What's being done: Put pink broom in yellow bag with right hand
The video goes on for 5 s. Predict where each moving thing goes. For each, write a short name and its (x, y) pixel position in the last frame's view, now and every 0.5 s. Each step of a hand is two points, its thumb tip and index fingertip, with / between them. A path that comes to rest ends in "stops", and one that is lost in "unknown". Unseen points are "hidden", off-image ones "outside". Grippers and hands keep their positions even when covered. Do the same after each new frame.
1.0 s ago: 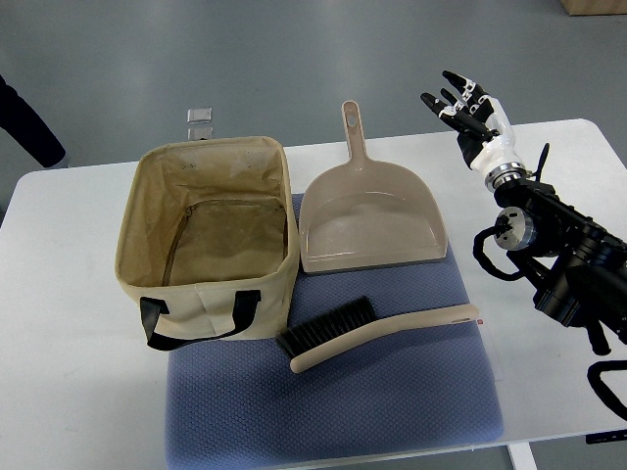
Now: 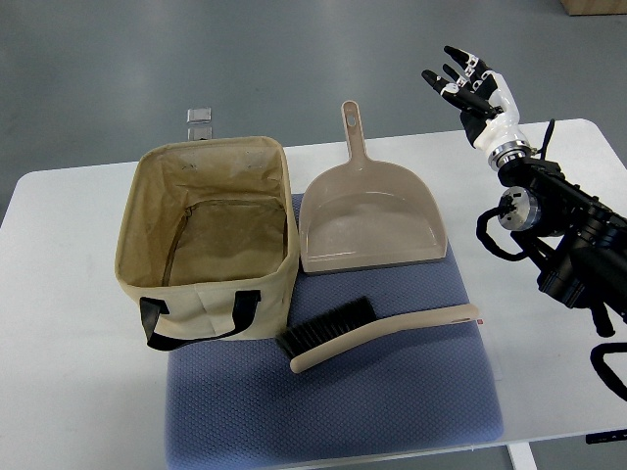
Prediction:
pink broom with black bristles: (370, 332) (370, 332) (370, 332) (370, 332) (370, 332) (370, 332) (370, 332) (370, 331) (365, 337) (388, 294) (429, 219)
white and black robot right hand: (423, 73)/(446, 48) (414, 79)/(434, 50) (398, 122)/(403, 82) (397, 191)/(380, 146) (412, 256)/(385, 218) (427, 321)/(390, 290) (428, 336)/(392, 308) (420, 329)/(392, 311) (412, 316)/(393, 304) (436, 271)/(417, 260) (478, 202)/(459, 190)

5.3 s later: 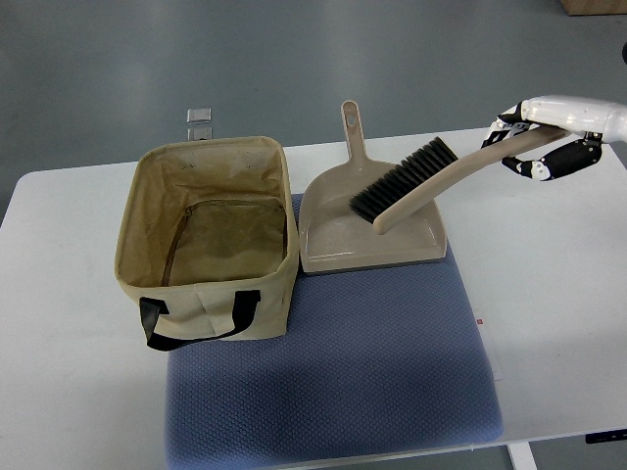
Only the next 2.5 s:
pink broom with black bristles: (453, 175) (424, 108) (320, 119) (273, 153) (245, 190) (228, 211)
white and black robot right hand: (503, 162)/(484, 149) (478, 92)/(459, 78) (374, 100)/(355, 87) (328, 121)/(304, 101) (302, 142)/(270, 112) (286, 154)/(250, 118)

